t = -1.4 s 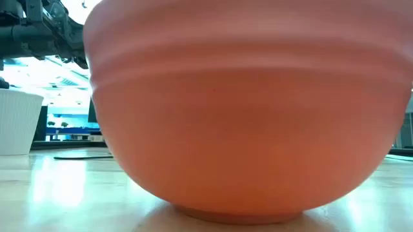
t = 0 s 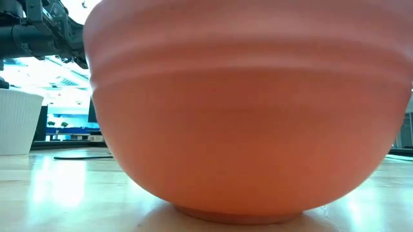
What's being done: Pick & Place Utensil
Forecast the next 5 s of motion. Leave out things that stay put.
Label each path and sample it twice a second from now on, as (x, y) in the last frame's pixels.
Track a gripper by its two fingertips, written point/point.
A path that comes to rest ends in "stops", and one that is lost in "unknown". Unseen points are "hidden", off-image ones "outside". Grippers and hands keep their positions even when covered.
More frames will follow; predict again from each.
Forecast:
robot's right gripper: (316, 51)/(316, 52) (316, 51)/(316, 52) (315, 48)/(314, 49) (317, 22)/(316, 23) (306, 0)/(305, 1) outside outside outside outside/(336, 20) outside/(352, 62) outside/(378, 96)

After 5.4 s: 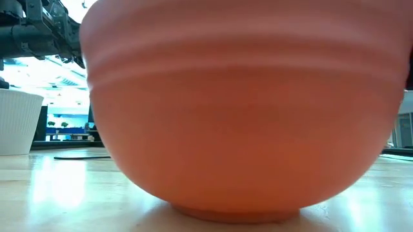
pink bowl: (246, 103) (214, 50) (209, 79) (203, 107) (203, 130) (206, 137) stops
robot's right gripper: outside/(384, 80) (304, 10)/(301, 11) (205, 60)/(205, 60) (198, 104)/(198, 104) (202, 127)/(202, 127) (206, 131)/(206, 131) (203, 130)/(203, 129) (204, 111)/(203, 108) (236, 69)/(235, 72) (303, 133)/(304, 130) (330, 164)/(336, 160)

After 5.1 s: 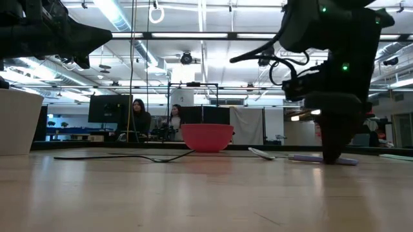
spoon with lavender handle: (303, 157) (301, 158) (299, 158) (299, 157) (267, 115) (237, 81) (204, 61) (200, 67) (195, 70) (190, 71) (185, 69)
robot's left gripper: (112, 37)/(111, 35) (112, 37)/(111, 35) (112, 37)/(111, 35) (112, 37)/(111, 35) (112, 34)/(111, 32) (111, 27)/(109, 24) (130, 53)/(129, 50) (151, 84)/(153, 70) (159, 89)/(163, 71) (166, 84)/(169, 66) (170, 85)/(173, 69)
robot's right gripper: (328, 168)/(332, 164) (294, 161)/(297, 159) (293, 168)/(296, 166) (294, 159)/(295, 158) (268, 119)/(266, 118) (240, 83)/(237, 81) (201, 69)/(198, 66) (202, 71)/(199, 68) (209, 76)/(205, 73) (198, 79)/(195, 76) (191, 75)/(189, 72)

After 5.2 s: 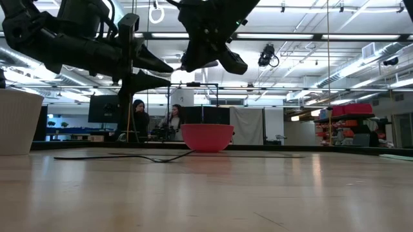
spoon with lavender handle: (183, 68) (182, 71) (183, 66) (185, 57) (186, 49) (185, 51) (187, 53) (200, 63) (214, 87) (217, 110) (215, 118)
robot's left gripper: (171, 83)/(173, 72) (172, 80)/(173, 78) (171, 83)/(172, 81) (174, 74)/(174, 73) (175, 63)/(175, 61) (175, 65)/(175, 63) (175, 68)/(175, 60) (167, 86)/(167, 69) (161, 89)/(163, 75) stops
robot's right gripper: (187, 71)/(185, 68) (187, 70)/(184, 65) (196, 38)/(200, 29) (219, 28)/(229, 43) (208, 19)/(212, 36) (208, 31)/(209, 38) (208, 37)/(209, 39) (219, 46)/(220, 48) (233, 78)/(234, 79) (230, 102)/(231, 103) (226, 112)/(228, 113)

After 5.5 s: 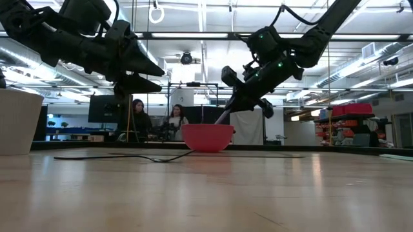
robot's left gripper: (161, 89)/(164, 74) (161, 89)/(164, 74) (161, 89)/(164, 74) (161, 89)/(164, 75) (161, 89)/(164, 75) (161, 89)/(164, 75) (161, 89)/(163, 74) (165, 71)/(161, 56) (156, 121)/(145, 118) (147, 154)/(138, 156) (144, 163)/(140, 164)
robot's right gripper: (224, 110)/(226, 111) (224, 114)/(226, 115) (224, 114)/(225, 116) (226, 116)/(228, 118) (225, 117)/(231, 122) (226, 118)/(234, 123) (231, 104)/(239, 109) (231, 46)/(239, 52) (230, 27)/(236, 35) stops

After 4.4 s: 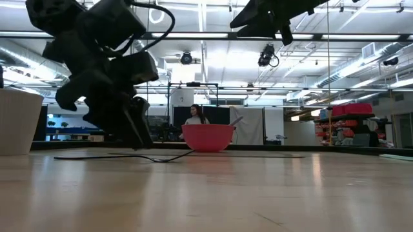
dark metal fork: (126, 157) (126, 157) (129, 156) (137, 137) (156, 114) (173, 92) (188, 85) (203, 81) (206, 80) (206, 73) (206, 75)
robot's left gripper: (150, 148)/(140, 150) (145, 162)/(140, 164) (143, 163)/(142, 164) (156, 137)/(155, 138) (166, 120)/(166, 121) (178, 88)/(176, 89) (199, 86)/(197, 87) (209, 82)/(207, 84) (214, 77)/(213, 79) (209, 64)/(207, 70) (149, 39)/(144, 46)
robot's right gripper: (230, 27)/(236, 35) (230, 27)/(236, 35) (228, 8)/(234, 17) outside/(226, 4) (217, 32)/(222, 37) (219, 47)/(221, 57) (223, 62)/(226, 75) (221, 79)/(224, 88) (221, 83)/(223, 87) (219, 83)/(220, 83) (219, 83)/(220, 83)

